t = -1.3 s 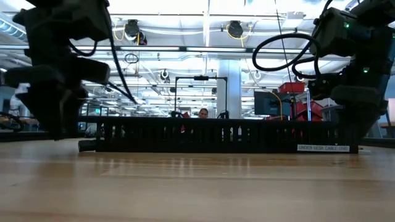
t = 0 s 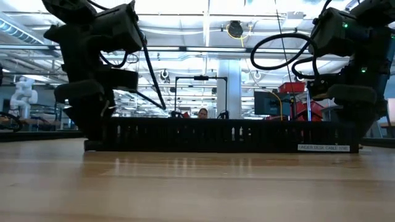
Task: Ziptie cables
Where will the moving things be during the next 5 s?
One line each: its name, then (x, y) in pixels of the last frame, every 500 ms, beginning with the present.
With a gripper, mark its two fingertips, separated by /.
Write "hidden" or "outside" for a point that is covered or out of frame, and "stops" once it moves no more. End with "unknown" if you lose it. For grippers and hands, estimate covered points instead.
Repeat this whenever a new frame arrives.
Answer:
robot's left gripper: (111, 146)/(105, 149) (77, 139)/(62, 146) (105, 110)/(102, 116) (169, 17)/outside (135, 53)/(132, 24) (127, 61)/(123, 37) (123, 59)/(125, 45) (100, 121)/(102, 123) (85, 145)/(92, 133) (98, 112)/(103, 87) (104, 51)/(97, 18)
robot's right gripper: (346, 154)/(346, 154) (353, 155)/(353, 155) (363, 125)/(363, 125) (239, 5)/(239, 5) outside outside (306, 38)/(306, 38) (306, 94)/(306, 94) (307, 101)/(307, 101) (306, 71)/(306, 71) (307, 50)/(307, 50)

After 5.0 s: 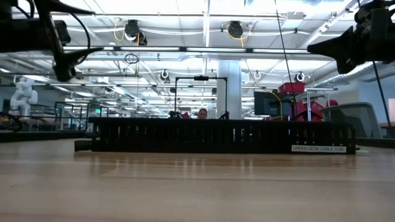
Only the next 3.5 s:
robot's left gripper: (104, 51)/(97, 18) (104, 50)/(97, 17) (105, 53)/(92, 40) (108, 54)/(100, 49) (110, 69)/(102, 69) stops
robot's right gripper: (307, 50)/(307, 50) (306, 51)/(306, 51) (306, 51)/(306, 51) (306, 51)/(306, 51) (306, 51)/(306, 51) (315, 48)/(315, 48) (323, 44)/(323, 44) (323, 45)/(323, 45)

